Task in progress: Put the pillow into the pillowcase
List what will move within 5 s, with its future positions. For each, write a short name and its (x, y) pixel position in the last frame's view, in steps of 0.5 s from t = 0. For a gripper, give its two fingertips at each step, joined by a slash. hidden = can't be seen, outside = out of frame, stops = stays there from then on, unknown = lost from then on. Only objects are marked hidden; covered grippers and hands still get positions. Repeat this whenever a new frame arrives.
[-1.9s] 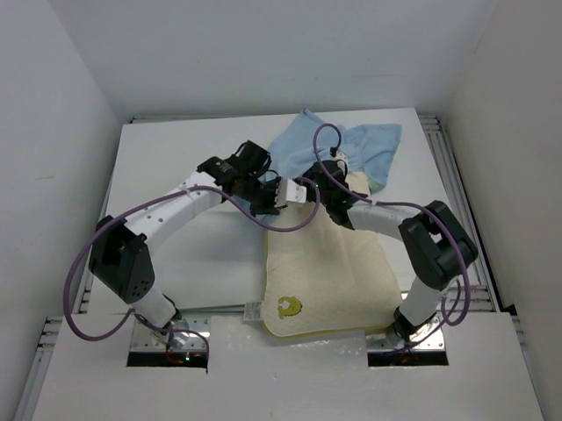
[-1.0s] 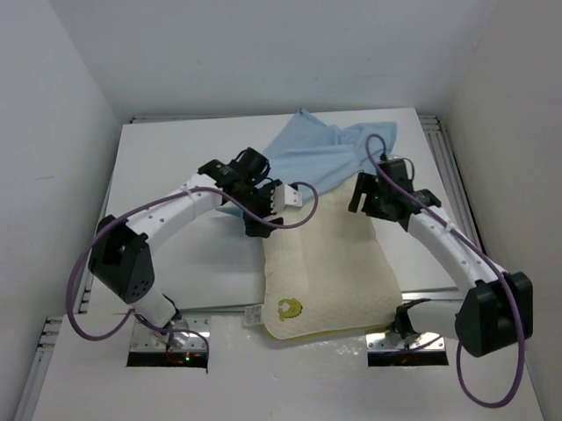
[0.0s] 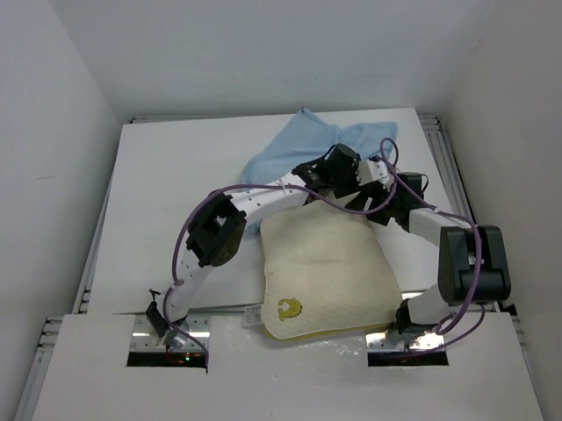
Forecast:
cream pillow with yellow edge: (325, 261) (323, 261) (317, 265) (315, 265) (310, 268) (308, 267) (309, 262) (309, 260) stops
light blue pillowcase: (313, 160) (313, 160) (311, 162) (304, 169) (294, 175) (290, 177) (292, 174) (292, 173) stops
robot's left gripper: (345, 171)/(350, 185) (344, 184)/(345, 186) (358, 180)/(358, 182) (337, 208)/(337, 210) (337, 175)/(338, 177) (340, 200)/(340, 202) (313, 207)/(312, 209) (290, 179)/(295, 207) (198, 210)/(212, 235) (212, 215)/(223, 241) (226, 227)/(227, 228)
robot's right gripper: (346, 207)/(362, 215) (352, 213)/(353, 214) (343, 210)/(344, 210) (339, 200)/(340, 200) (325, 206)/(326, 206) (327, 208)/(328, 208) (335, 196)/(335, 196) (333, 181)/(351, 185) (267, 227)/(286, 213) (248, 252)/(271, 237) (260, 236)/(261, 235)

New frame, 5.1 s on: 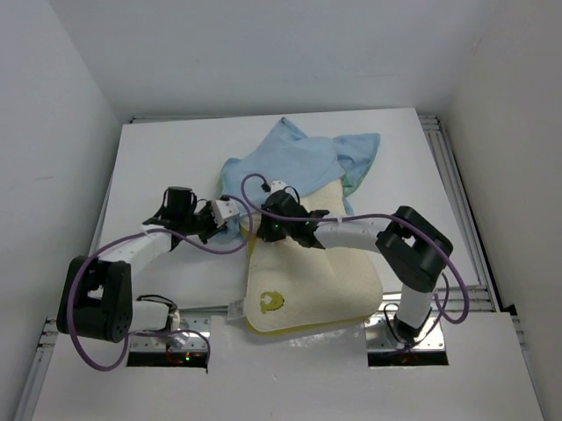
cream pillow with yellow edge: (311, 256) (295, 235) (293, 216) (292, 220) (297, 225) (297, 225) (297, 225) (291, 229) (283, 234) (277, 246) (271, 256)
light blue pillowcase: (295, 170) (269, 158) (251, 155) (246, 159) (245, 167) (245, 167) (245, 167) (250, 169) (256, 173) (239, 186) (225, 193)
robot's left gripper: (226, 227)/(227, 229) (230, 219)/(231, 221) (244, 233)/(244, 235) (240, 240)/(240, 255) (250, 183)/(254, 198) (292, 141)/(300, 154) (286, 151)/(286, 153) (305, 151)/(306, 153) (311, 165)/(311, 167) (275, 149)/(276, 150) (256, 172)/(265, 187)
robot's right gripper: (260, 232)/(260, 231) (256, 185)/(257, 185) (252, 177)/(253, 177) (245, 201)/(265, 198) (288, 181)/(302, 178) (323, 175)/(347, 180) (313, 188)/(325, 191) (304, 197)/(305, 197) (313, 187)/(314, 187) (299, 198)/(300, 198) (280, 224)/(281, 223)

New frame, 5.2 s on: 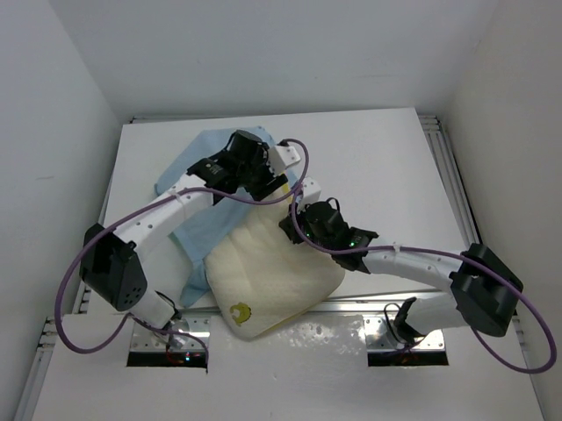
cream pillow with yellow edge: (270, 259) (270, 259) (272, 258) (272, 260) (275, 261) (278, 260) (275, 265) (269, 274) (267, 278) stops
light blue pillowcase: (220, 194) (222, 195) (226, 199) (232, 200) (241, 199) stops
robot's left gripper: (262, 171)/(272, 189) (258, 176)/(259, 177) (281, 169)/(282, 171) (291, 177)/(292, 179) (299, 185)/(300, 187) (299, 189)/(299, 191) (303, 175)/(304, 177) (306, 198)/(306, 200) (308, 214)/(309, 216) (307, 209)/(308, 211) (302, 200)/(302, 202)
robot's right gripper: (280, 223)/(281, 223) (282, 225)/(283, 224) (283, 226)/(284, 225) (282, 230)/(283, 229) (286, 223)/(287, 222) (291, 223)/(292, 222) (290, 227)/(291, 226) (298, 245)/(299, 245) (297, 249)/(321, 245) (327, 225)/(352, 229) (297, 218)/(321, 219)

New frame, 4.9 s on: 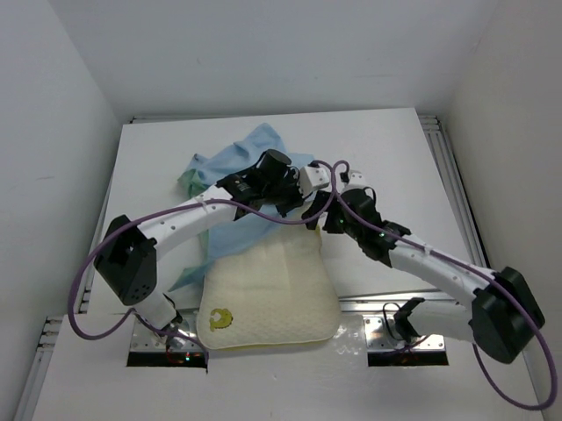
light blue pillowcase: (243, 198) (243, 198) (244, 200) (248, 202) (259, 198) (257, 196) (256, 196) (252, 198) stops
robot's left gripper: (303, 203)/(304, 205) (301, 198)/(302, 199) (310, 199)/(310, 201) (299, 230)/(298, 232) (289, 233)/(289, 235) (292, 214)/(292, 216) (290, 212)/(291, 214) (291, 212)/(291, 214) (293, 211)/(294, 215) (294, 211)/(295, 218) (294, 206)/(296, 225)
robot's right gripper: (304, 215)/(330, 216) (295, 221)/(295, 221) (291, 224)/(292, 224) (303, 214)/(304, 214) (317, 215)/(318, 215) (316, 216)/(332, 213) (332, 208)/(353, 207) (309, 216)/(327, 212) (315, 225)/(316, 224) (316, 213)/(326, 212) (318, 214)/(328, 214)

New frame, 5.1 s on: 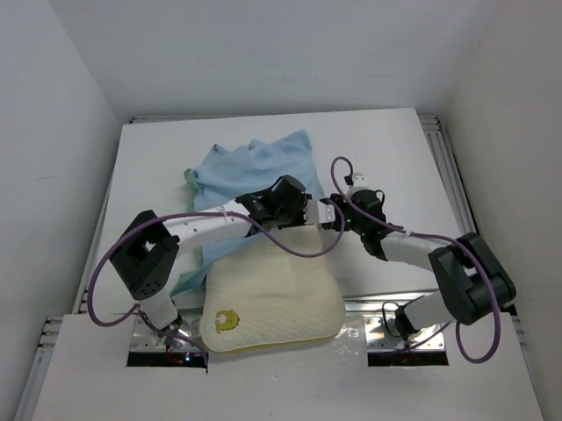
cream pillow with yellow edge: (270, 281) (270, 279) (270, 278) (270, 279) (268, 281) (269, 284) (273, 288) (277, 289) (277, 280) (258, 249) (236, 239)
light blue pillowcase: (251, 199) (249, 196) (249, 195) (248, 195) (250, 197) (257, 199) (264, 197) (272, 194) (276, 190) (288, 182) (288, 176)
robot's left gripper: (295, 208)/(296, 217) (296, 190)/(297, 192) (285, 189)/(285, 192) (278, 187)/(278, 189) (277, 186)/(278, 189) (302, 201)/(305, 226) (314, 237)/(325, 254) (316, 236)/(340, 257) (317, 242)/(319, 243) (304, 208)/(306, 210) (283, 206)/(284, 207)
robot's right gripper: (317, 215)/(329, 215) (315, 219)/(334, 212) (322, 216)/(337, 210) (310, 205)/(324, 197) (295, 210)/(295, 210) (315, 211)/(315, 211) (329, 214)/(329, 214) (333, 218)/(334, 218) (335, 225)/(335, 225) (327, 238)/(327, 238) (314, 263)/(333, 253)

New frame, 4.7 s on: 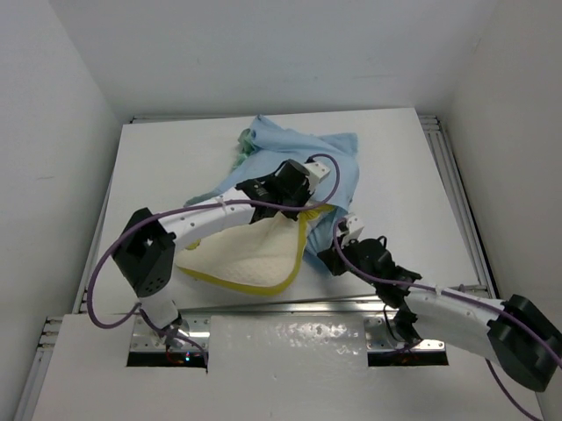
cream pillow with yellow edge: (247, 239) (229, 240) (222, 242) (221, 243) (222, 227) (223, 208) (228, 220) (229, 223) (229, 223) (227, 230) (231, 240)
light blue pillowcase: (295, 179) (284, 175) (281, 174) (281, 174) (292, 173) (307, 172) (310, 173) (310, 174) (309, 174) (308, 176) (307, 178)
robot's left gripper: (296, 204)/(298, 205) (273, 216)/(274, 218) (275, 218)/(277, 223) (274, 226)/(285, 247) (269, 206)/(271, 207) (273, 198)/(276, 201) (269, 183)/(285, 210) (204, 130)/(219, 141) (210, 154)/(218, 168) (217, 181)/(218, 182) (215, 192)/(216, 192)
robot's right gripper: (317, 255)/(318, 254) (323, 245)/(342, 240) (308, 231)/(329, 225) (316, 214)/(316, 214) (295, 211)/(295, 211) (271, 222)/(272, 222) (306, 227)/(307, 227) (290, 223)/(291, 223) (289, 227)/(290, 227) (267, 229)/(293, 227) (264, 231)/(291, 238)

